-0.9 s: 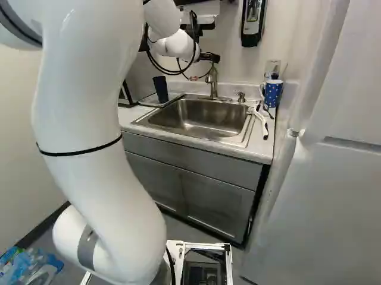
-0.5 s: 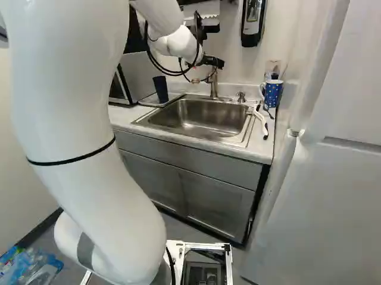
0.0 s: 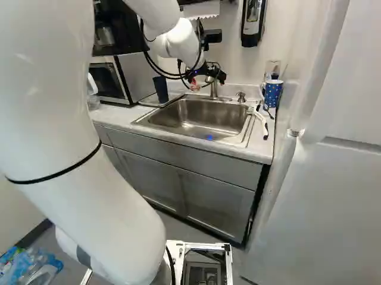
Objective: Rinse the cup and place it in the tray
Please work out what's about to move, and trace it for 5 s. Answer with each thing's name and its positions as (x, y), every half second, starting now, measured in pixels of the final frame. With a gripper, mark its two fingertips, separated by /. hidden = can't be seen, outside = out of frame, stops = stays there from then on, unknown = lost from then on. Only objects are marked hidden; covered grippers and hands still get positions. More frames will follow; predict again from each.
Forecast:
black gripper with orange tips: (195, 82)/(223, 84) (193, 98)/(222, 98) (192, 107)/(221, 106) stops

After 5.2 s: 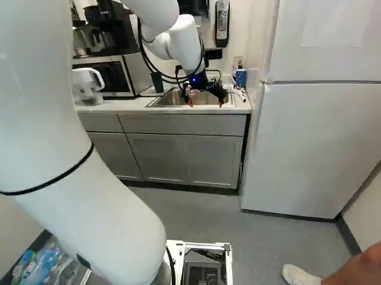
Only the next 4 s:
black gripper with orange tips: (192, 107)/(220, 107) (191, 108)/(219, 108) (189, 111)/(217, 110) (185, 113)/(213, 113) (181, 115)/(207, 116) (176, 117)/(202, 119) (170, 124)/(197, 125) (165, 131)/(193, 131) (162, 135)/(190, 134)

